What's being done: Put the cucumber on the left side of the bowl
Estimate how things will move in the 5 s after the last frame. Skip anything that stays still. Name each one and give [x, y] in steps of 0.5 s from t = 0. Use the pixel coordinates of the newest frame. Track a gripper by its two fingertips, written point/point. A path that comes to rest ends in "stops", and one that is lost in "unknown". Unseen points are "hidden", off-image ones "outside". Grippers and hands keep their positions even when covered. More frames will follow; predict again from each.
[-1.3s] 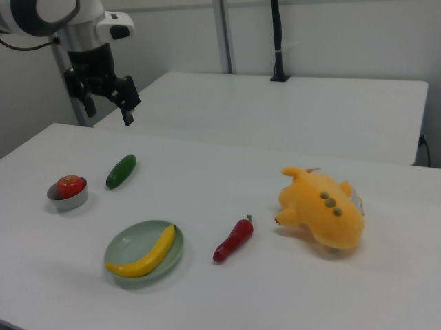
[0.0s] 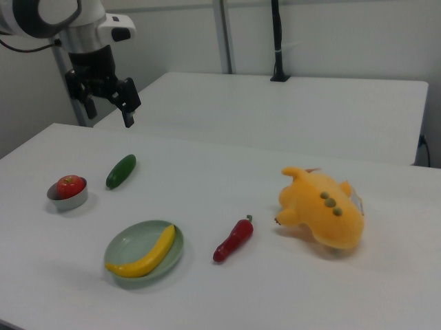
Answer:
green cucumber: [121, 171] [121, 171] [121, 171] [121, 171] [121, 171] [121, 171] [119, 166] [113, 156] [108, 146] [94, 149] [71, 164]
gripper: [129, 125]/[96, 118] [127, 133]/[94, 126] [127, 132]/[97, 126] [123, 130]/[97, 123] [126, 151]/[103, 145] [135, 166]/[113, 161] [135, 168]/[115, 165] [132, 173]/[121, 172] [126, 154]/[114, 152] [87, 141]/[75, 138] [48, 162]/[37, 159]

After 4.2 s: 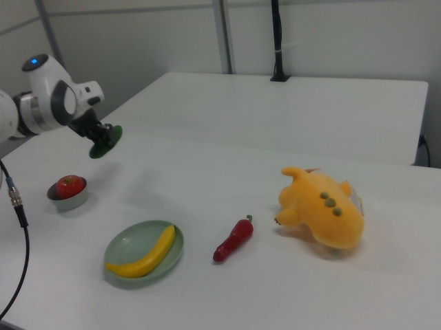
green cucumber: [105, 142] [83, 156] [60, 171] [39, 185] [37, 190] [36, 194] [37, 197] stops
gripper: [113, 145]/[100, 143] [65, 146]/[53, 143] [44, 174]/[33, 172] [43, 187]/[33, 186] [40, 194]/[30, 193] [42, 195]/[29, 194] [43, 184]/[24, 181] [32, 153]/[16, 144] [36, 126]/[22, 114] [80, 123]/[58, 110] [118, 121]/[87, 112]

